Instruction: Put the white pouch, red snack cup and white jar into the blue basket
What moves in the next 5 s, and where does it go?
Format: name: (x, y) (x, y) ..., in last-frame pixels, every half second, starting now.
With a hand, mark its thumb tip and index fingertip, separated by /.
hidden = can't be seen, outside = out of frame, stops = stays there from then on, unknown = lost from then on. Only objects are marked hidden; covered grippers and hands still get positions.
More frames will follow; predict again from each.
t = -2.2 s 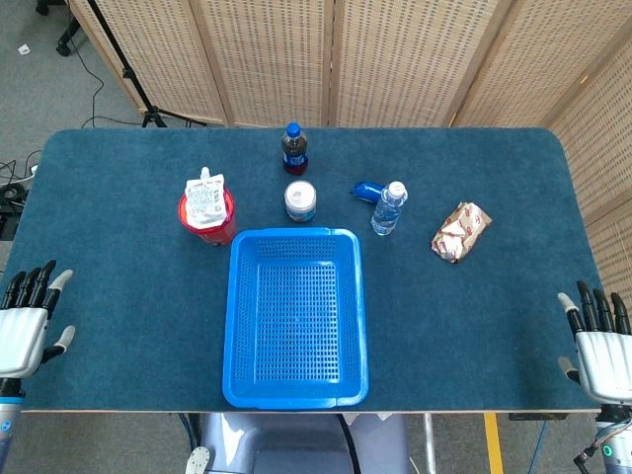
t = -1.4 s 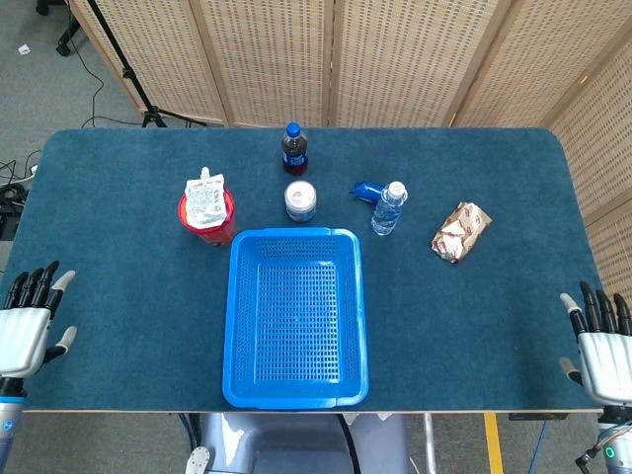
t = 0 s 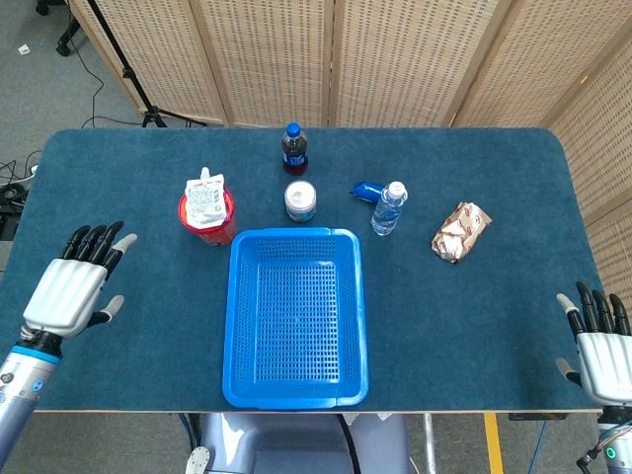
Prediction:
left robot hand: (120, 297)/(135, 236) (149, 267)/(168, 208) (172, 242)/(195, 185) (183, 234)/(205, 179) (188, 229)/(211, 175) (194, 226)/(216, 176) (196, 226)/(217, 177) (196, 223)/(215, 178) (199, 215)/(215, 180) (198, 206)/(211, 176) (196, 198)/(207, 172)

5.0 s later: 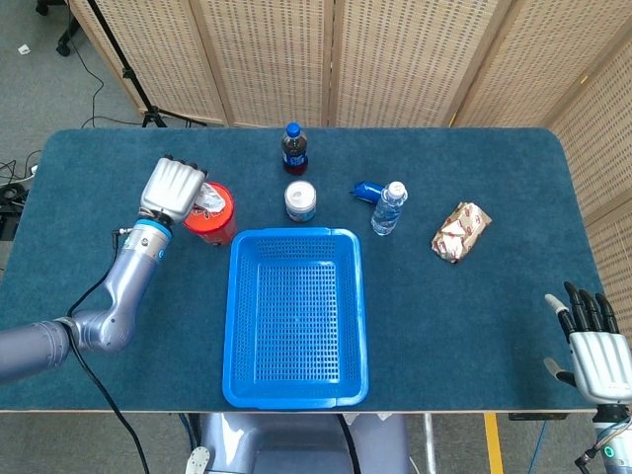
white spouted pouch: (203, 195) (205, 192) (212, 188) (242, 209) (265, 251) (276, 297) (272, 310) stops
left robot hand: (196, 198)/(207, 172) (193, 192)/(203, 166) (198, 189)/(211, 162) (229, 211)/(244, 184) (258, 249)/(278, 217) (275, 287)/(302, 247) (247, 260)/(277, 214) (205, 232)/(232, 181) (186, 228)/(211, 175) (180, 227)/(205, 176) (179, 226)/(203, 176)

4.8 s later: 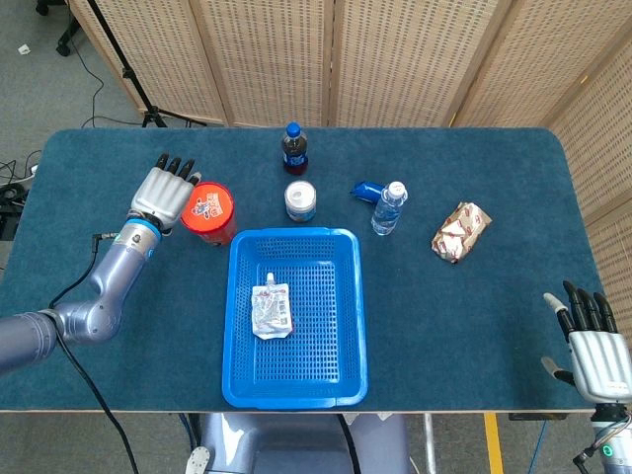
red snack cup: (208, 213) (208, 213) (208, 213) (208, 213) (208, 213) (208, 212) (211, 196) (254, 211) (293, 247) (307, 277) (310, 278)
left robot hand: (176, 225)/(199, 174) (185, 227)/(207, 179) (194, 222)/(215, 176) (202, 226)/(225, 181) (205, 225)/(228, 181) (204, 224)/(226, 179) (200, 210)/(226, 161) (238, 234)/(272, 178) (276, 271)/(318, 216) (278, 267)/(311, 220) (264, 248)/(293, 205)

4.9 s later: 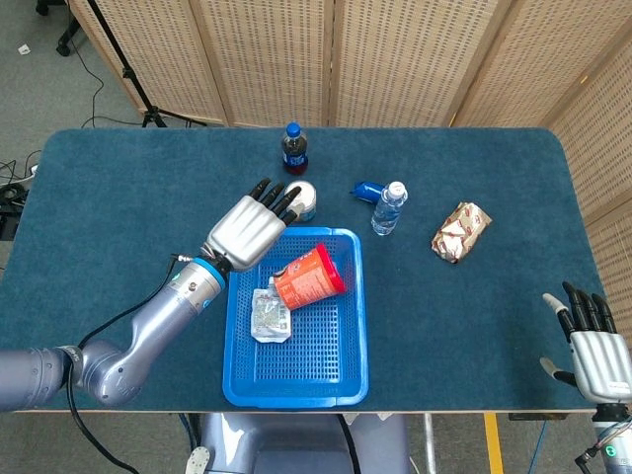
white-lidded jar: (300, 200) (300, 200) (300, 200) (300, 200) (300, 200) (300, 200) (298, 201) (294, 198) (301, 194) (311, 211) (293, 244)
left robot hand: (267, 255)/(295, 213) (253, 220)/(283, 170) (259, 206)/(281, 160) (275, 199)/(290, 158) (287, 203)/(302, 161) (296, 207)/(312, 169) (299, 210)/(313, 179) (295, 207)/(308, 178) (301, 204)/(316, 170) (308, 222)/(327, 183) (288, 258)/(308, 217)

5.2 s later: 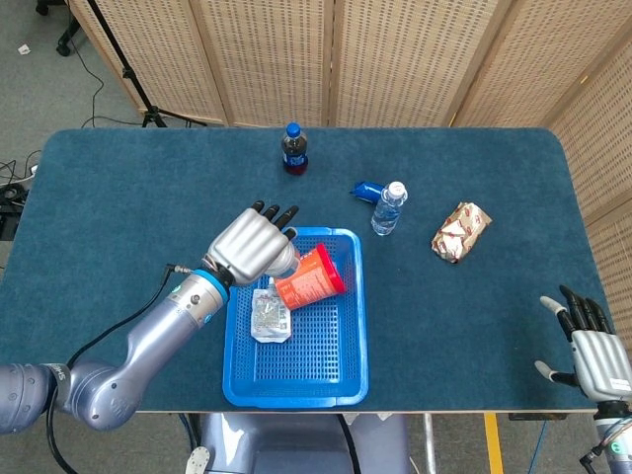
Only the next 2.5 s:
white-lidded jar: (279, 258) (270, 294) (266, 325) (273, 362) stops
left robot hand: (274, 274)/(294, 232) (263, 307)/(286, 271) (252, 318)/(279, 279) (242, 299)/(274, 254) (158, 287)/(174, 214) (117, 299)/(123, 225)

